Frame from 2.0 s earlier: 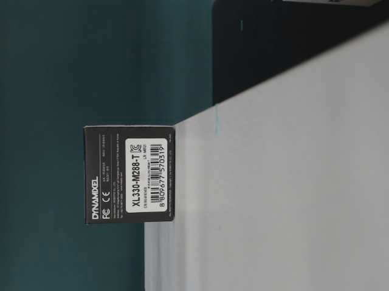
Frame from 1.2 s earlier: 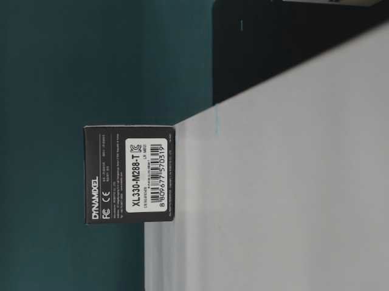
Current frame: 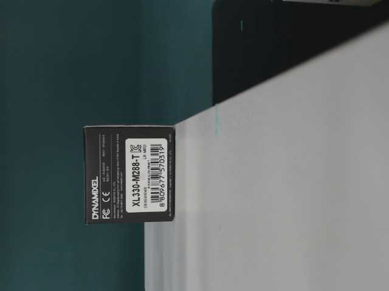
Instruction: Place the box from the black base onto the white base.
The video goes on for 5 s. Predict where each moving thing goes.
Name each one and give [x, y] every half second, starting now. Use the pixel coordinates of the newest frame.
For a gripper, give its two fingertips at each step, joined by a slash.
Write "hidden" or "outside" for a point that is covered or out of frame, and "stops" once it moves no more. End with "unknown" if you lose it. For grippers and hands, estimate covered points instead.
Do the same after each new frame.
black and white Dynamixel box: [333, 2] [333, 2] [333, 2] [333, 2] [323, 1] [241, 4] [97, 24] [42, 75] [59, 142] [116, 183] [130, 193]
black robot gripper: outside outside outside outside outside outside outside [95, 66]/[84, 71] [117, 153]/[102, 140] [182, 191]/[156, 172] [200, 204]/[169, 181]

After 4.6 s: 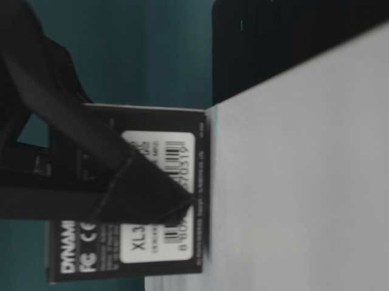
black robot gripper: [195, 199]/[167, 179] [202, 205]/[169, 181] [209, 211]/[172, 184] [191, 214]/[158, 185] [77, 172]/[57, 165] outside outside outside outside outside outside

